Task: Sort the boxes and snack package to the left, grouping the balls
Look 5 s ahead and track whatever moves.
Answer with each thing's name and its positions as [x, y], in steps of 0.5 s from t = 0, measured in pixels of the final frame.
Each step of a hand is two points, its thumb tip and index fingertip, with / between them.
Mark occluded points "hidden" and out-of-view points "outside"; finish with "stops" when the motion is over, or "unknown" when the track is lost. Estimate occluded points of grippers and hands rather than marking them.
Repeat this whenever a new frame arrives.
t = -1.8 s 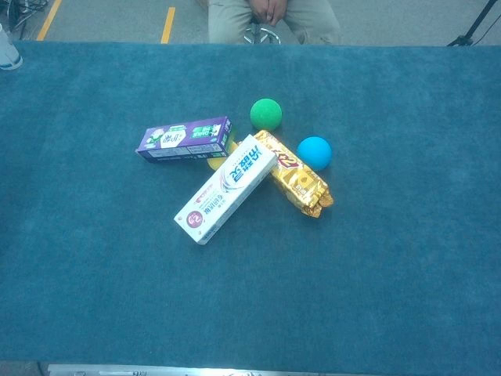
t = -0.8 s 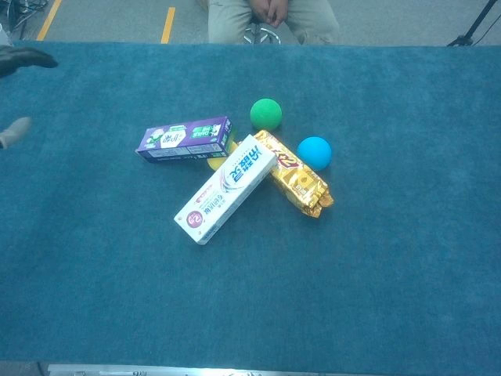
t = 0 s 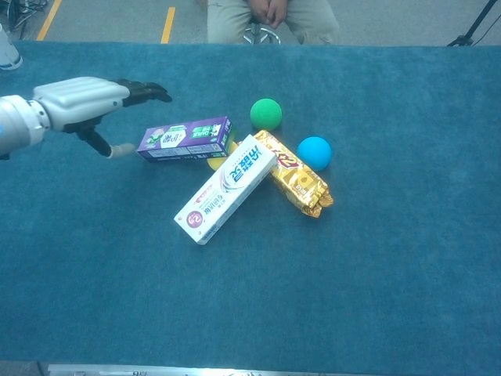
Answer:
purple toothpaste box: [186, 140] [186, 140] [184, 140] [162, 134] [116, 128] [98, 133] [91, 136] [99, 138] [103, 139] stops
left robot hand: [134, 147]/[171, 99] [156, 156]/[191, 107] [174, 157]/[196, 117] [162, 148]/[172, 116] [118, 144]/[129, 110] [99, 147]/[112, 118] [92, 150]/[114, 111] [99, 148]/[125, 96] [93, 143]/[117, 84] [71, 137]/[94, 71] [44, 129]/[64, 57]
right robot hand: outside outside outside outside outside outside outside outside outside [445, 131]/[416, 42] [365, 156]/[306, 88]

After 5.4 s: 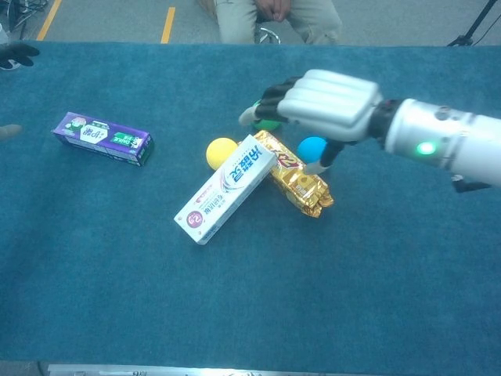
white toothpaste box: [226, 190] [226, 190] [227, 190] [226, 189] [213, 176] [196, 143] [171, 135] [149, 130] [134, 128] [120, 126] [113, 123]
left robot hand: [21, 128]/[39, 53] [4, 131]/[19, 54] [0, 136]/[15, 65] [0, 141]/[14, 76] [0, 142]/[12, 77] [5, 139]/[29, 66] [32, 144]/[59, 75] [57, 153]/[85, 88] [76, 160]/[104, 100] [85, 159]/[108, 101] [84, 150]/[99, 92]
right robot hand: [304, 171]/[240, 122] [268, 176]/[208, 135] [263, 181]/[211, 146] [261, 185]/[217, 154] [250, 175]/[211, 141] [238, 149]/[204, 109] [212, 142]/[181, 100] [190, 139]/[161, 95] [176, 139]/[147, 94] [163, 141]/[135, 94] [154, 144]/[130, 94]

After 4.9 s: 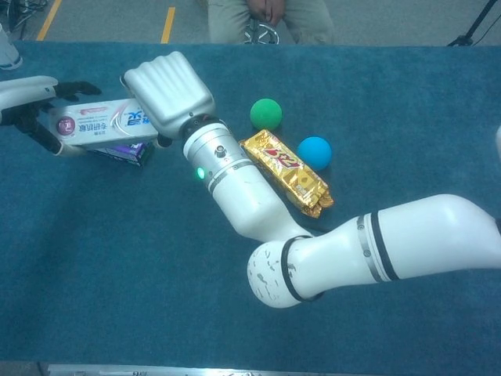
purple toothpaste box: [103, 139] [103, 139] [103, 139] [103, 139] [103, 139] [99, 136] [78, 123] stops
white toothpaste box: [112, 124] [115, 122] [115, 123] [113, 123] [109, 119] [104, 127] [98, 150] [93, 165] stops
left robot hand: [85, 151]/[101, 92] [83, 146]/[92, 95] [82, 146]/[85, 102] [79, 146]/[80, 102] [73, 146]/[71, 100] [58, 152]/[63, 106] [38, 154]/[50, 109] [27, 153]/[45, 95] [24, 149]/[44, 84] [25, 150]/[47, 80] [25, 154]/[48, 84]
right robot hand: [154, 143]/[130, 94] [155, 145]/[133, 95] [157, 147]/[135, 97] [156, 146]/[133, 92] [159, 132]/[126, 59] [190, 107]/[152, 22] [237, 84]/[203, 0] [269, 93]/[230, 5] [290, 127]/[239, 48] [319, 158]/[255, 94] [331, 178]/[256, 136]

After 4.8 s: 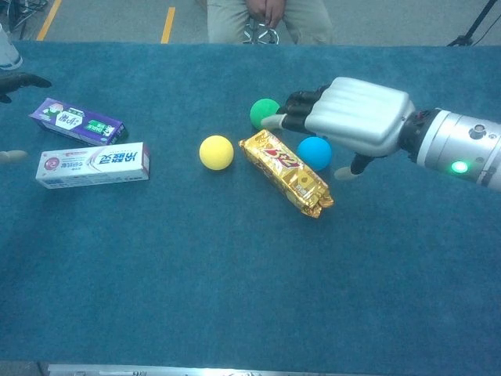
gold snack package: [287, 172] [287, 172] [287, 172] [285, 172] [275, 170] [271, 171] [271, 172] [267, 173] [253, 163] [220, 136] [175, 134]
yellow ball: [217, 153] [217, 153] [217, 153] [217, 153] [217, 153] [217, 153] [217, 153] [217, 153] [204, 156] [191, 159] hidden
left robot hand: [27, 155]/[51, 85] [23, 154]/[46, 84] [24, 156]/[47, 87] [23, 159]/[47, 91] [20, 163]/[46, 96] [21, 166]/[47, 99] [19, 169]/[44, 102] [14, 170]/[40, 103] [12, 168]/[38, 101] [9, 164]/[36, 97] [2, 164]/[28, 93]
right robot hand: [336, 175]/[262, 123] [326, 182]/[251, 151] [329, 185]/[255, 166] [324, 187]/[250, 175] [305, 190]/[231, 183] [308, 187]/[231, 173] [299, 193]/[227, 185] [290, 196]/[239, 192] [281, 190]/[232, 180] [255, 166]/[197, 149] [208, 167]/[146, 148]

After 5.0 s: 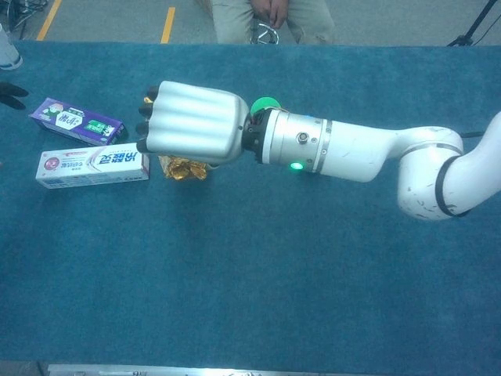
gold snack package: [175, 134] [162, 124] [159, 152] [157, 163] stops
yellow ball: hidden [193, 159] [202, 158] [218, 156] [224, 155] [221, 156] [224, 158] [239, 157] [250, 153] [256, 145] [272, 140]
left robot hand: [2, 164]/[28, 93] [0, 166]/[25, 95] [0, 166]/[26, 94] [1, 167]/[29, 95] [2, 168]/[30, 99] [1, 170]/[28, 102] [0, 173]/[25, 104] [0, 174]/[26, 105] [0, 174]/[28, 106] [0, 174]/[28, 106] [5, 174]/[34, 107]
right robot hand: [208, 167]/[146, 148] [193, 156]/[136, 138] [184, 159]/[107, 135] [209, 160]/[123, 127] [256, 169]/[188, 135] [260, 173]/[199, 140] [256, 178]/[201, 148] [255, 180]/[219, 159] [258, 176]/[234, 159] [265, 168]/[242, 150] [286, 162]/[264, 144]
human hand on the right: [273, 11]/[272, 26] [275, 11]/[274, 26] [273, 11]/[272, 26] [273, 11]/[273, 26] [272, 11]/[271, 26] [272, 11]/[271, 26] [274, 11]/[273, 26] [275, 11]/[274, 26] [278, 10]/[277, 24] [301, 0]/[304, 3] [293, 5]/[297, 13]

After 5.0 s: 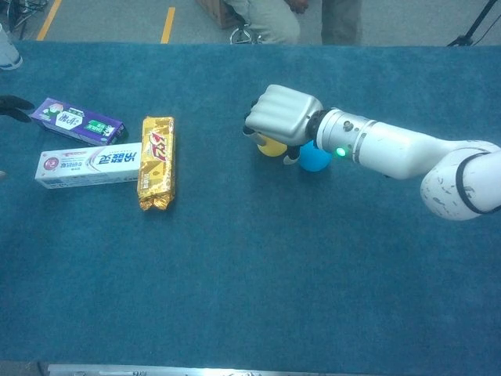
yellow ball: [272, 140] [276, 141] [266, 141] [255, 143] [252, 145] [264, 145] [282, 146] [292, 146] stops
blue ball: [315, 154] [314, 154] [314, 154] [314, 154] [314, 154] [314, 154] [317, 155] [330, 156] stops
left robot hand: [5, 174]/[34, 107] [9, 174]/[38, 107] [6, 174]/[36, 108] [0, 175]/[28, 107] [0, 177]/[24, 108] [0, 177]/[27, 109] [2, 178]/[31, 110] [4, 178]/[35, 112] [6, 179]/[35, 113] [2, 181]/[28, 113] [0, 182]/[23, 114]
right robot hand: [286, 162]/[264, 144] [297, 157]/[275, 137] [279, 132]/[258, 107] [254, 150]/[227, 123] [261, 164]/[231, 139] [275, 164]/[246, 140] [293, 161]/[267, 138] [302, 159]/[276, 136] [290, 148]/[265, 121] [274, 131]/[251, 97] [244, 113]/[242, 78]
human hand on the right: [293, 5]/[297, 13] outside outside outside [344, 13]/[336, 16] outside outside outside outside outside outside

